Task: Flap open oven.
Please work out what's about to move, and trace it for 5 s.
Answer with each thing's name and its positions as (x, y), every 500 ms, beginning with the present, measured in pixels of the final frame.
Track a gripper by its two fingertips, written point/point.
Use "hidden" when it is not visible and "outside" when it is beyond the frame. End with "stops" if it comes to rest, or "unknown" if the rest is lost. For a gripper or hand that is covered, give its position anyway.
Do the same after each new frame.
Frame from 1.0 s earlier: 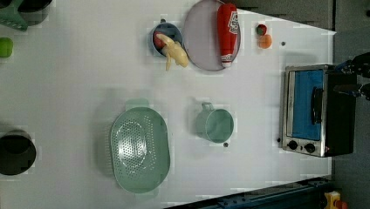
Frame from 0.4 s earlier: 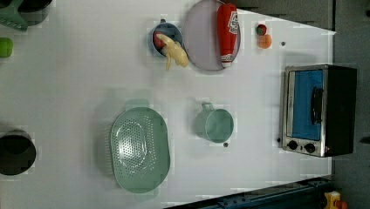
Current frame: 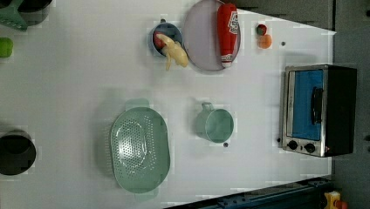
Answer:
blue oven door with black handle: (307, 105) (307, 105) (307, 105) (307, 105) (307, 105) (307, 105) (306, 105) (296, 104) (283, 104) (276, 103) (275, 103)
robot gripper: outside (342, 126)/(344, 130) (340, 116)/(342, 119) (336, 108)/(337, 111) (324, 106)/(326, 109) (318, 106)/(321, 109) (313, 107)/(317, 110) (293, 105)/(297, 108) (273, 104)/(278, 107) (272, 99)/(275, 103) (288, 87)/(287, 93)

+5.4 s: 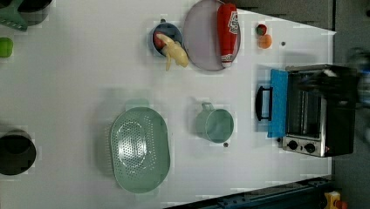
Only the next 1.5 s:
robot gripper: (300, 79)/(297, 87) (320, 88)/(318, 94) (339, 97)/(340, 101) (350, 102)/(352, 106)

